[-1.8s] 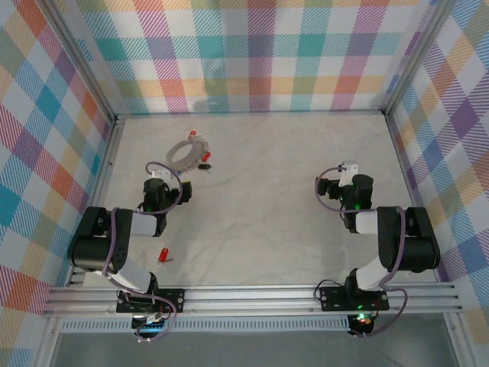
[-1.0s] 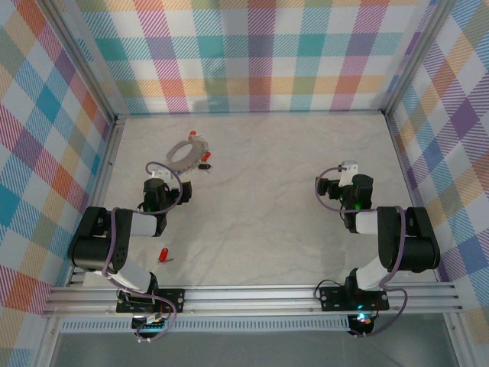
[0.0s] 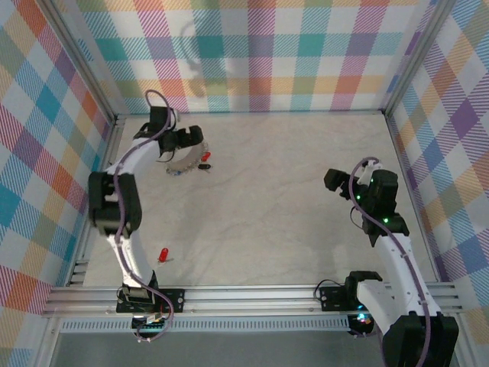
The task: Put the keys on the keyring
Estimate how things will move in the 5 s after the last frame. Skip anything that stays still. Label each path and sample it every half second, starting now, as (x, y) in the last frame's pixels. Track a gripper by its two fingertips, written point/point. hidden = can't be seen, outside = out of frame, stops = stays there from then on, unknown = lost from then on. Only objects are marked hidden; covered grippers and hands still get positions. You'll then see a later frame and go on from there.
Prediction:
metal keyring plate with tagged keys: (186, 155) (200, 172) (215, 188) (228, 203) (227, 203) (231, 205) (241, 208) stops
robot's left gripper: (174, 142)/(197, 135) (188, 156)/(208, 152) (218, 184)/(238, 187) (216, 194)/(240, 200) (182, 202)/(208, 199) (179, 207)/(205, 205) (179, 209)/(205, 209) (190, 210)/(214, 205) (210, 210)/(231, 203) (197, 205)/(219, 200) (187, 206)/(211, 201)
robot's right gripper: (330, 172)/(353, 179) (319, 189)/(339, 195) (310, 189)/(330, 197) (288, 188)/(304, 191) (252, 195)/(270, 186) (257, 201)/(276, 192) (251, 241)/(272, 227) (267, 214)/(278, 211) (259, 224)/(266, 222) (258, 232)/(264, 229) (246, 236)/(252, 233)

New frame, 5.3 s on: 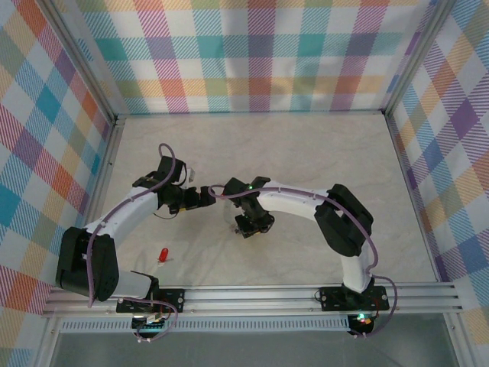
robot's right gripper: (249, 235)/(256, 232) (246, 235)/(254, 232) (247, 233)/(253, 231) (250, 227)/(256, 224) (247, 225)/(252, 222) (248, 227)/(253, 224) (250, 233)/(257, 224) (247, 232)/(253, 224) (251, 227)/(255, 221) (252, 221)/(256, 217) (252, 220)/(256, 216)

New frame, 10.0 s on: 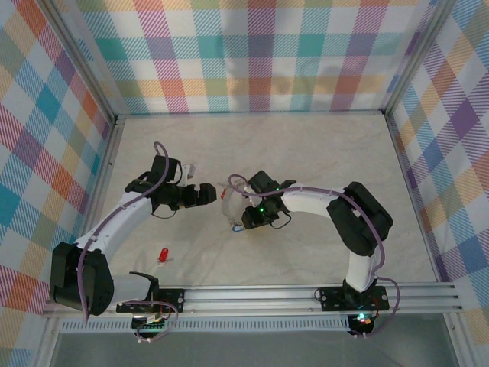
robot's left gripper: (191, 201)/(213, 196) (191, 201)/(213, 196) (191, 201)/(213, 196) (191, 201)/(213, 196) (191, 201)/(213, 196) (191, 201)/(213, 196) (191, 201)/(213, 196) (193, 201)/(214, 196) (200, 194)/(219, 192) stops
robot's right gripper: (246, 226)/(253, 223) (247, 225)/(251, 223) (248, 225)/(250, 224) (248, 227)/(251, 225) (249, 224)/(250, 223) (247, 223)/(249, 222) (247, 223)/(248, 223) (249, 222)/(249, 222) (257, 220)/(257, 220) (257, 219)/(259, 218) (260, 218)/(263, 217)

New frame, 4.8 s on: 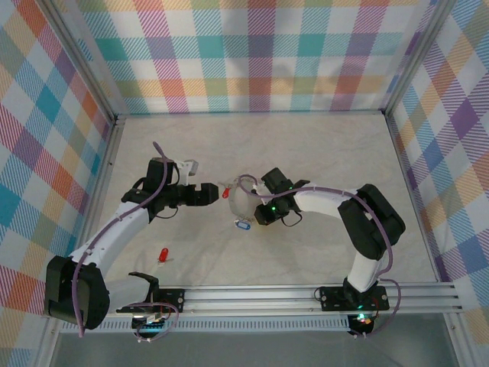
robot's right gripper: (259, 219)/(262, 218) (262, 216)/(266, 214) (261, 217)/(265, 215) (263, 216)/(266, 214) (266, 211)/(270, 209) (266, 211)/(269, 209) (271, 197)/(278, 198) (269, 206)/(274, 210) (270, 210)/(274, 214) (270, 210)/(272, 213) (268, 204)/(269, 206)

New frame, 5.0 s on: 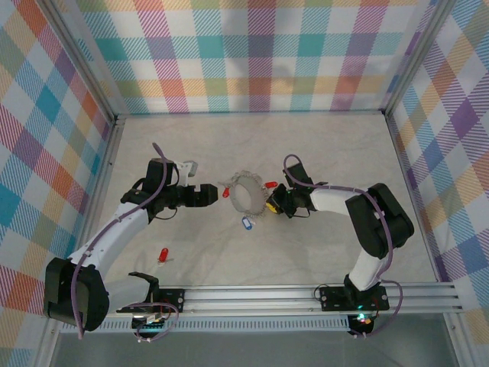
metal keyring plate with tagged keys: (248, 194) (250, 196) (257, 198) (264, 206) (266, 211) (268, 213) (271, 213) (272, 209) (269, 212) (265, 214) (261, 220)
robot's left gripper: (198, 194)/(217, 194) (200, 193)/(219, 193) (240, 187)/(246, 200) (259, 189)/(262, 203) (263, 192)/(266, 204) (265, 193)/(267, 204) (268, 192)/(270, 200) (269, 196)/(270, 198) (266, 198)/(266, 199) (262, 198)/(262, 198) (256, 199)/(256, 199)
robot's right gripper: (268, 204)/(269, 206) (269, 205)/(270, 205) (274, 198)/(274, 199) (277, 193)/(277, 193) (273, 194)/(273, 194) (273, 195)/(273, 196) (272, 196)/(272, 197) (272, 196)/(272, 196) (275, 191)/(277, 199) (281, 180)/(285, 179) (271, 204)/(272, 200)

